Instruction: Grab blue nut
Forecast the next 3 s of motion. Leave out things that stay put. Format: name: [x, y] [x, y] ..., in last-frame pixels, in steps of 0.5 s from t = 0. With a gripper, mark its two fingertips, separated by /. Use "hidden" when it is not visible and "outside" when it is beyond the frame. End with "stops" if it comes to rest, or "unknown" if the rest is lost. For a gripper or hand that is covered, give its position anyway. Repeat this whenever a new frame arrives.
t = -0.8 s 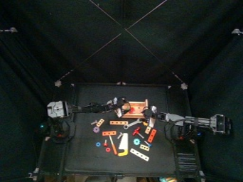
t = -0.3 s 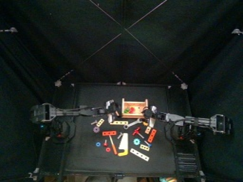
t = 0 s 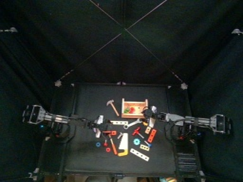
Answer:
robot's left gripper: [116, 121]/[114, 130] [104, 130]/[102, 139] [101, 137]/[98, 146] [99, 142]/[95, 150] stops

